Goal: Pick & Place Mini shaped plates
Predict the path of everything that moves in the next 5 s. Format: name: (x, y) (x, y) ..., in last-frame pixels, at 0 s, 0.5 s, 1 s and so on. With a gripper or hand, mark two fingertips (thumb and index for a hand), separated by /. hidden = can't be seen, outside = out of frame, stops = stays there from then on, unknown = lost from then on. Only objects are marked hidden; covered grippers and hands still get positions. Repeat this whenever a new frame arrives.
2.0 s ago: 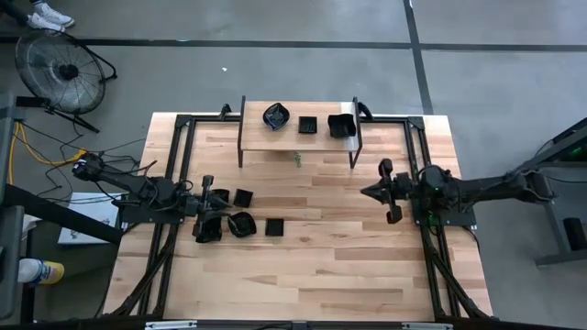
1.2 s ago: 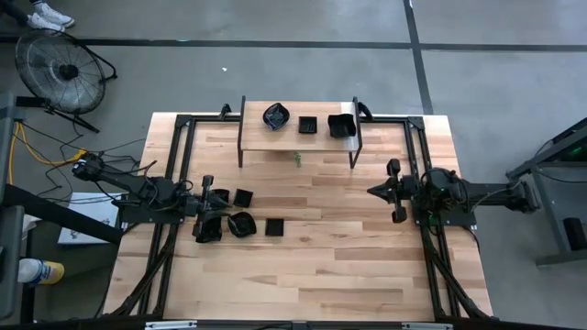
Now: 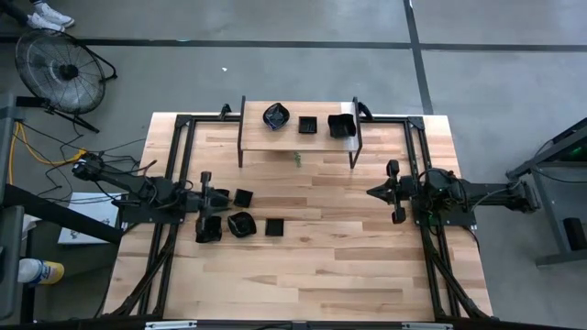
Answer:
robot's left gripper: (233, 201)/(232, 208) (226, 168)/(229, 176) (221, 159)/(225, 169) (217, 148)/(221, 158) (221, 156)/(223, 165) (221, 178)/(223, 184) (214, 183)/(216, 189) (210, 188)/(213, 195) (202, 192)/(205, 199) (199, 199)/(204, 205) (203, 199)/(207, 205)

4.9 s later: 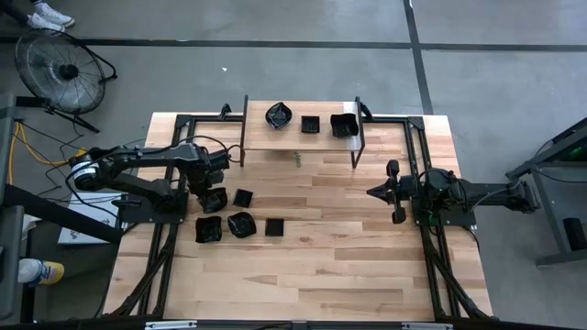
black petal-shaped mini bowl: (214, 200) (216, 205) (212, 205) (215, 197) (216, 193) (230, 179) (243, 165) (254, 155) (279, 129) (284, 108) (278, 99)
robot's left gripper: (202, 198)/(207, 204) (205, 201)/(207, 203) (206, 197)/(207, 197) (209, 187)/(209, 187) (208, 182)/(208, 182) (219, 167)/(219, 167) (235, 153)/(235, 153) (250, 143)/(250, 143) (269, 117)/(269, 118) (279, 103)/(279, 103) (271, 88)/(271, 88)

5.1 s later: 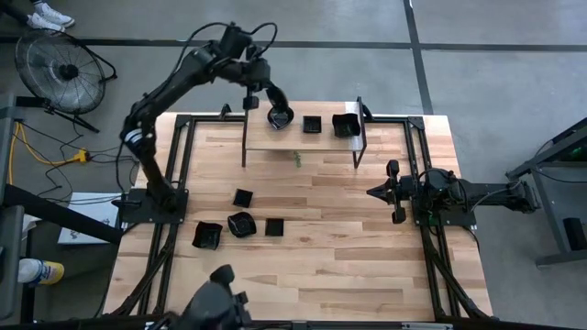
black petal-shaped mini bowl: (277, 98) (277, 109) (278, 115) stops
human hand: outside outside (229, 309)/(238, 293) (231, 311)/(238, 296) (233, 314)/(239, 298) (233, 315)/(238, 300) (234, 315)/(238, 300) (234, 316)/(238, 299) (231, 322)/(235, 303) outside outside
robot's left gripper: (272, 86)/(272, 86) (276, 93)/(276, 93) (278, 96)/(278, 96) (279, 99)/(279, 99) (278, 97)/(278, 97) (275, 100)/(275, 100) (275, 102)/(275, 102) (277, 99)/(275, 101) (277, 96)/(274, 100) (270, 118)/(267, 123) (266, 137)/(263, 142)

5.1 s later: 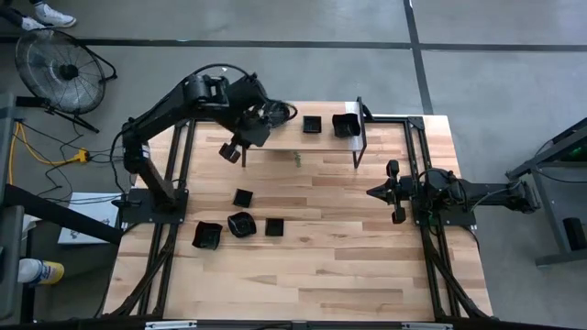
robot's left gripper: (265, 137)/(261, 143) (245, 158)/(243, 163) (223, 185)/(222, 190) (211, 210)/(211, 215) (197, 223)/(200, 227) (195, 227)/(198, 231) (190, 233)/(194, 236) (192, 233)/(196, 236) (195, 231)/(199, 234) (195, 231)/(199, 234) (197, 235)/(201, 238)

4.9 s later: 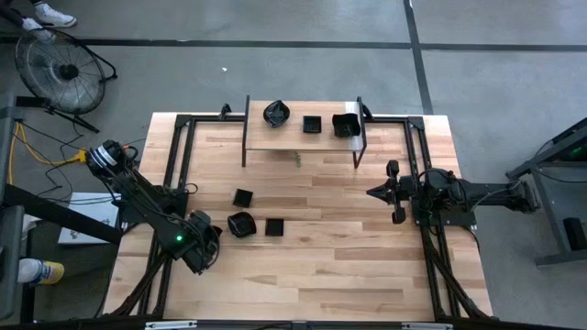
black wavy square mini dish: (207, 236) (210, 237) (212, 239) (213, 239) (218, 241) (225, 239) (232, 237) (245, 215) (266, 175) (298, 161) (311, 137)
robot's left gripper: (196, 234)/(200, 237) (197, 235)/(201, 239) (199, 236)/(201, 238) (201, 237)/(201, 237) (204, 237)/(204, 237) (212, 234)/(212, 234) (221, 234)/(221, 234) (240, 207)/(240, 207) (250, 169)/(250, 169) (288, 152)/(288, 152) (301, 128)/(301, 128)
robot's right gripper: (366, 192)/(366, 192) (366, 193)/(366, 192) (366, 192)/(366, 192) (366, 192)/(366, 192) (366, 192)/(366, 192) (366, 192)/(366, 192) (366, 192)/(366, 192) (367, 191)/(367, 190) (372, 165)/(372, 165) (368, 164)/(368, 164) (350, 159)/(351, 157)

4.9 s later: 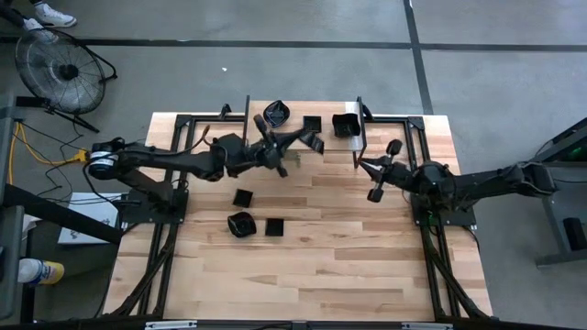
black wavy square mini dish: (312, 141) (310, 119) (306, 110) (305, 110) (307, 112) (310, 114) (313, 114) (314, 116) (330, 100) (344, 92) (351, 98)
robot's left gripper: (300, 134)/(300, 134) (296, 114)/(296, 114) (290, 108)/(290, 108) (290, 108)/(290, 108) (292, 110)/(292, 110) (295, 112)/(295, 112) (300, 118)/(300, 118) (300, 118)/(306, 125) (294, 112)/(301, 119) (294, 124)/(296, 134) (283, 139)/(282, 149)
robot's right gripper: (356, 160)/(356, 159) (332, 147)/(338, 138) (315, 129)/(325, 119) (312, 119)/(320, 110) (313, 118)/(317, 113) (315, 115)/(316, 114) (317, 113)/(317, 113) (318, 112)/(318, 112) (336, 96)/(336, 96) (352, 87)/(352, 87) (358, 97)/(358, 97)

